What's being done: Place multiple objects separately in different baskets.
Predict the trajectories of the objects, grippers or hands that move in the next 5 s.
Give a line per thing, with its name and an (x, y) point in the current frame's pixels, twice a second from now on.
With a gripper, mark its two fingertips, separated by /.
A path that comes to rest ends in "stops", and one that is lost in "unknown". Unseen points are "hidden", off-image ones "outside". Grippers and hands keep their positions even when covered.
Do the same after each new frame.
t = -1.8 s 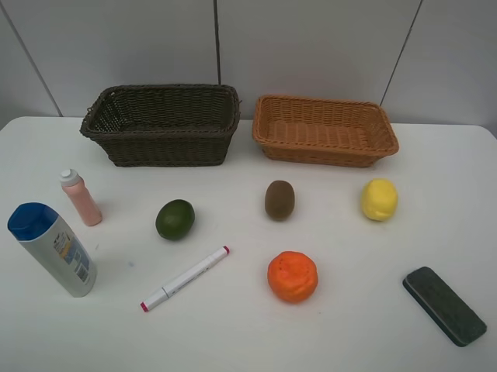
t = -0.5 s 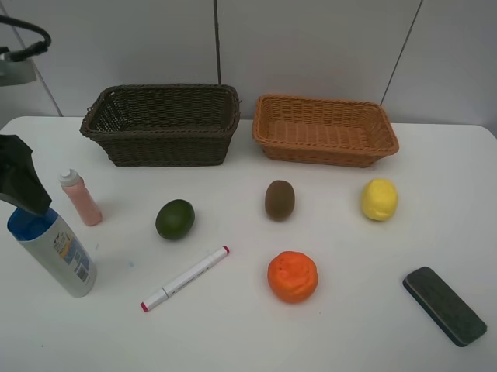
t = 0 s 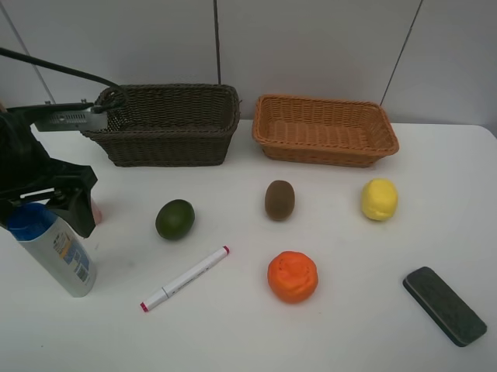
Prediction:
white shampoo bottle with blue cap: (53, 248) (53, 248) (62, 225) (87, 168) (111, 112) (125, 85) (122, 112) (121, 122) stops
left gripper: (4, 230)/(86, 237) (18, 246)/(90, 249) (38, 232)/(98, 232) (66, 172)/(112, 171) (93, 113)/(127, 111) (105, 67)/(136, 63) (90, 46)/(133, 36) (35, 94)/(76, 84) (0, 176)/(46, 165) (27, 206)/(82, 190) (54, 213)/(104, 195)

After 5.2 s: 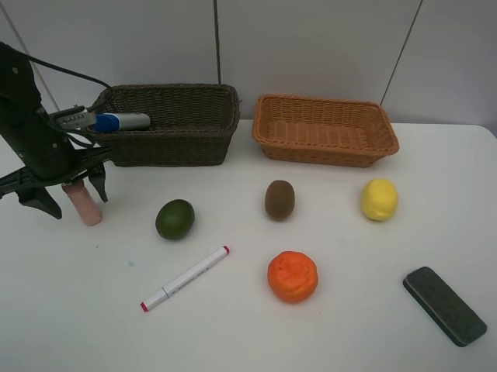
small pink bottle: (81, 198) (74, 201) (109, 120) (139, 85) (165, 107) (185, 124) stops
green avocado: (175, 219) (175, 219) (175, 219) (175, 219) (175, 219) (175, 219) (175, 219) (174, 220) (172, 220) (213, 177) (254, 134)
left gripper: (60, 219)/(106, 202) (64, 214)/(88, 207) (99, 131)/(121, 125) (119, 82)/(145, 75) (119, 75)/(157, 67) (121, 87)/(169, 80) (134, 176)/(185, 180) (142, 213)/(188, 221) (149, 233)/(187, 243) (195, 188)/(228, 196) (240, 143)/(269, 149)

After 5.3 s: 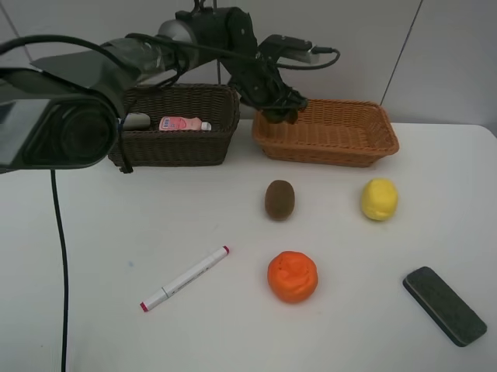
green avocado: (276, 109) (277, 124) stops
white marker with red ends: (185, 279) (185, 279) (185, 279) (185, 279) (185, 279) (194, 237) (207, 181) (206, 138) (182, 120) (161, 103) (161, 103)
left gripper: (266, 118)/(292, 123) (254, 116)/(290, 122) (244, 117)/(284, 121) (189, 209)/(228, 236) (183, 248)/(218, 282) (200, 209)/(225, 233) (216, 156)/(231, 168) (216, 115)/(224, 119) (187, 95)/(194, 99) (161, 78)/(169, 81) outside

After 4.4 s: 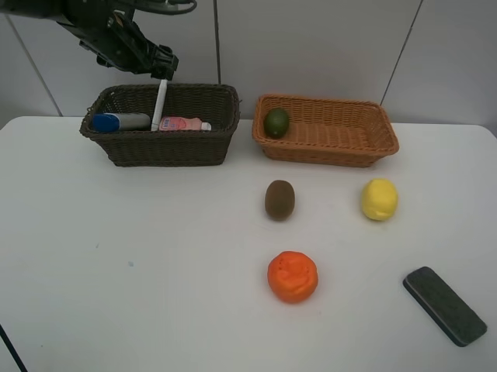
right gripper: outside outside outside outside outside outside outside outside (436, 154)/(495, 159) (376, 174)/(429, 179) (372, 189)/(420, 190)

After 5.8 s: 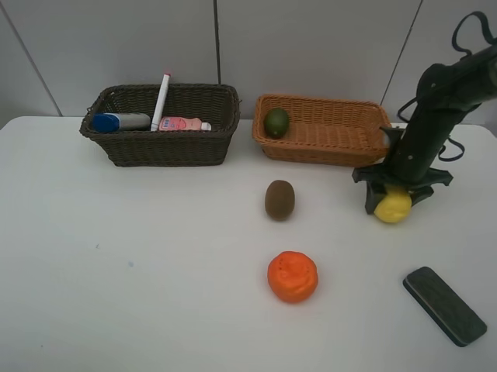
yellow lemon: (393, 202) (385, 115) (355, 117) (356, 123) (358, 130) stops
brown kiwi: (280, 200) (280, 200) (280, 200) (280, 200) (280, 200) (280, 200) (280, 200) (291, 147) (303, 107) (313, 120) (322, 130)
right gripper: (369, 214)/(410, 206) (361, 123)/(401, 119) (343, 123)/(382, 123) (308, 156)/(352, 154) (273, 189)/(321, 185) (254, 210)/(302, 204) (257, 214)/(295, 207) (271, 157)/(304, 148) (289, 111)/(327, 106) (310, 117)/(355, 117) (324, 140)/(374, 141)

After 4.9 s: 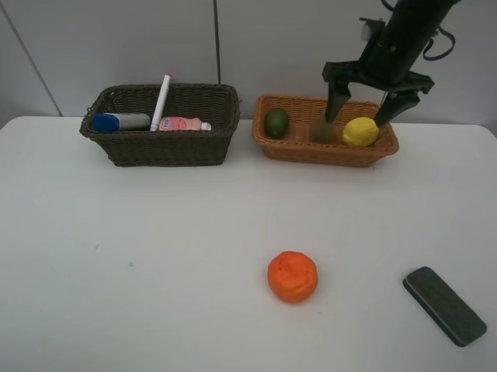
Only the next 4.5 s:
brown kiwi: (322, 130) hidden (322, 130) (322, 130) (322, 130) hidden (322, 130) (320, 131) (310, 129) (301, 128)
orange tangerine: (293, 277) (293, 277) (293, 277) (293, 277) (293, 277) (292, 248) (320, 161) (341, 115) (333, 122) (330, 126)
right gripper: (328, 122)/(378, 126) (298, 233)/(351, 215) (281, 281)/(332, 255) (274, 293)/(324, 268) (271, 301)/(321, 278) (271, 275)/(318, 252) (298, 179)/(340, 167) (320, 121)/(360, 117) (327, 115)/(371, 113) (370, 142)/(427, 141)

